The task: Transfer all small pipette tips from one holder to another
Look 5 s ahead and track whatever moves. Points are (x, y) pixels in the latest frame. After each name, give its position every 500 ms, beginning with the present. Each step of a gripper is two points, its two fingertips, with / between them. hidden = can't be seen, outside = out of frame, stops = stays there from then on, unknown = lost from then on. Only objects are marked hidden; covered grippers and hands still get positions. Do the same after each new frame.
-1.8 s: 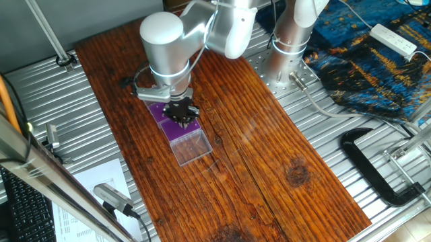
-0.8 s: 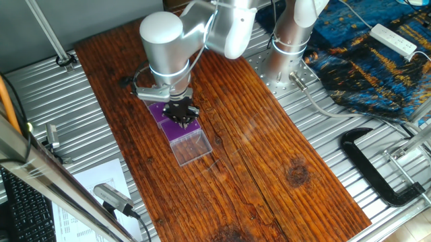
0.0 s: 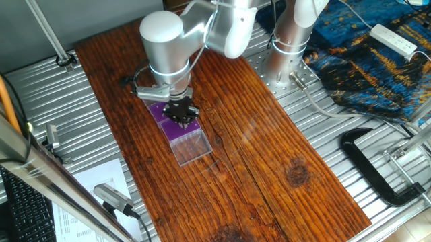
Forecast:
gripper: (184, 126)/(184, 126) (184, 127)/(184, 126) (184, 127)/(183, 127) (184, 127)/(183, 127) (184, 126)/(184, 126) (184, 127)/(183, 127) (184, 127)/(183, 127) (184, 128)/(183, 128) (186, 128)/(181, 127) (184, 123)/(178, 122) (176, 114)/(171, 113)

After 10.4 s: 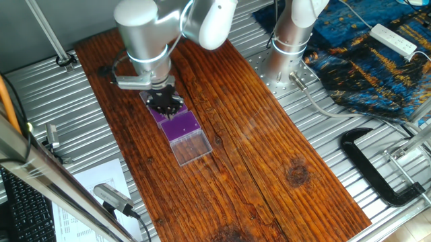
small clear pipette tip: (171, 120) (177, 123) (179, 123) (182, 124) (184, 123) (185, 122) stops
gripper: (170, 118)/(169, 118) (176, 121)/(175, 121) (179, 120)/(179, 120) (182, 121)/(182, 121) (184, 120)/(183, 120) (185, 120)/(184, 120) (185, 119)/(184, 119) (186, 119)/(185, 119) (187, 119)/(186, 119) (187, 119)/(186, 119) (187, 120)/(183, 120)

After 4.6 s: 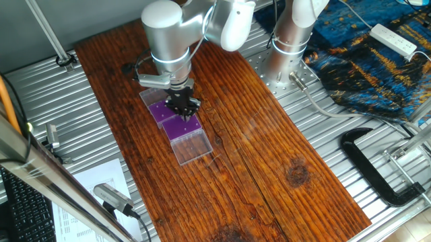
gripper: (186, 120)/(186, 119) (187, 121)/(182, 120) (178, 123)/(173, 123) (164, 120)/(159, 120) (164, 117)/(158, 117) (165, 114)/(160, 115) stops

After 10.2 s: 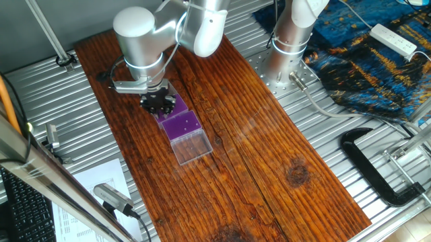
small clear pipette tip: (163, 115) (163, 116) (163, 117) (163, 117) (163, 116) (163, 115) (162, 115) (165, 122) (168, 128) (170, 131) (172, 133)
gripper: (164, 117)/(159, 117) (164, 117)/(159, 117) (165, 117)/(159, 117) (165, 117)/(159, 117) (165, 117)/(159, 117) (162, 113)/(161, 113) (162, 113)/(161, 113) (164, 117)/(163, 117) (167, 126)/(166, 126) (170, 130)/(169, 130) (171, 131)/(170, 131)

